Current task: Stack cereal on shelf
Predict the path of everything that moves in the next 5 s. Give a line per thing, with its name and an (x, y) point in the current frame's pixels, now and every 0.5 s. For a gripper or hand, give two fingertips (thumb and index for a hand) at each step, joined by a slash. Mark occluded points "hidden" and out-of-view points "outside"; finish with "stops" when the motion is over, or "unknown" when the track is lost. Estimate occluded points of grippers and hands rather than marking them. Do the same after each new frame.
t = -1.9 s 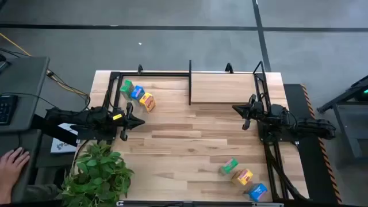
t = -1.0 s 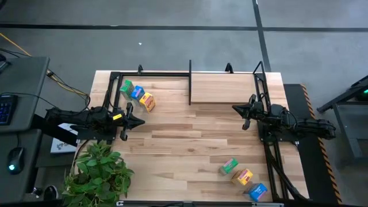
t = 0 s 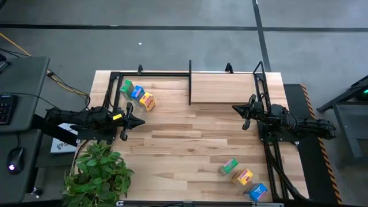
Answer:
robot's left gripper: (145, 123)/(145, 123) (145, 123)/(145, 123) (145, 123)/(145, 123) (145, 123)/(145, 123) (145, 123)/(145, 123) (145, 123)/(145, 123) (145, 123)/(145, 123) (145, 123)/(145, 123) (142, 116)/(142, 116) (145, 93)/(147, 97) (146, 88)/(154, 94)

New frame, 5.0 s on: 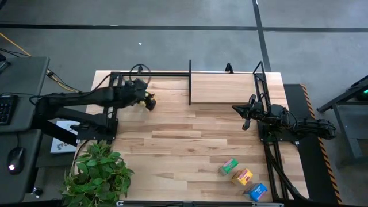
yellow cereal box: (147, 102) (147, 102) (147, 102) (147, 102) (147, 102) (148, 102) (167, 98) (192, 81) (209, 72) (208, 76) (203, 79)
robot's left gripper: (146, 88)/(154, 94) (147, 92)/(155, 97) (144, 93)/(152, 98) (143, 97)/(151, 101) (144, 100)/(151, 105) (146, 101)/(150, 104) (162, 97)/(165, 100) (192, 75)/(195, 79) (206, 68)/(210, 72) (205, 76)/(209, 79) (199, 80)/(203, 83)

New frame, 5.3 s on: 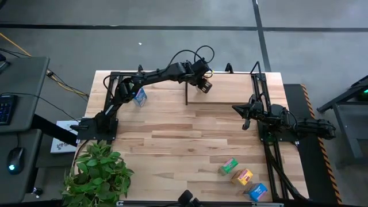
yellow cereal box: (201, 80) (192, 81) stops
wooden shelf with black frame: (221, 87) (216, 87) (214, 88) stops
hand on the left: outside outside outside outside outside outside outside outside (179, 206)/(184, 200) (175, 204)/(181, 194) (174, 204)/(179, 193)
robot's left gripper: (198, 80)/(202, 83) (190, 79)/(194, 82) (188, 78)/(192, 82) (188, 77)/(192, 82) (186, 75)/(193, 81) (189, 66)/(196, 73) (198, 71)/(201, 77) (203, 85)/(203, 85) (198, 77)/(198, 77) (196, 73)/(196, 73) (193, 69)/(193, 69)

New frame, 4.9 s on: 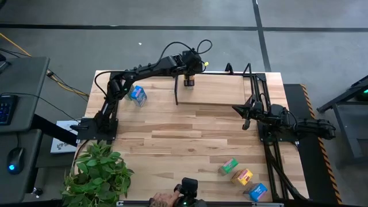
hand on the left: (173, 204)/(178, 191) (177, 206)/(181, 198) (179, 206)/(183, 202) (179, 206)/(183, 200) (175, 206)/(178, 200) (173, 206)/(177, 201) outside outside outside outside outside
robot's left gripper: (193, 69)/(193, 69) (196, 70)/(196, 70) (198, 75)/(198, 75) (199, 74)/(199, 74) (195, 74)/(195, 74) (192, 75)/(192, 75) (192, 78)/(192, 78) (191, 77)/(191, 77) (189, 77)/(189, 77) (171, 94)/(171, 94) (162, 96)/(162, 96)
robot's right gripper: (232, 106)/(232, 106) (232, 106)/(232, 106) (232, 106)/(232, 106) (232, 106)/(232, 106) (232, 106)/(232, 106) (232, 106)/(232, 106) (232, 106)/(232, 106) (232, 106)/(232, 106) (232, 106)/(232, 106) (232, 106)/(232, 106) (244, 101)/(244, 101)

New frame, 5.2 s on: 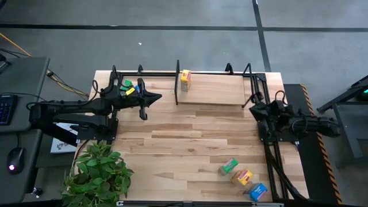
robot's right gripper: (249, 109)/(249, 109) (221, 99)/(222, 94) (239, 129)/(247, 125) (249, 163)/(263, 163) (238, 175)/(252, 175) (239, 175)/(253, 175) (240, 173)/(254, 173) (238, 173)/(251, 170) (238, 174)/(250, 170) (241, 179)/(255, 176) (239, 176)/(252, 175)

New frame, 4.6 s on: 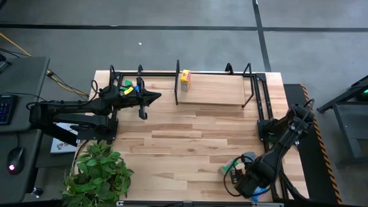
yellow cereal box: (242, 177) (242, 177) (242, 177) (242, 177) (242, 177) (242, 176) (243, 169) (244, 163) (229, 136) (214, 110) (199, 84)
robot's right gripper: (243, 179)/(257, 177) (238, 175)/(252, 175) (239, 176)/(252, 176) (239, 177)/(253, 176) (238, 178)/(252, 176) (239, 177)/(251, 175) (245, 176)/(252, 175) (244, 161)/(250, 159) (212, 115)/(218, 113) (205, 88)/(211, 87) (201, 85)/(207, 83)

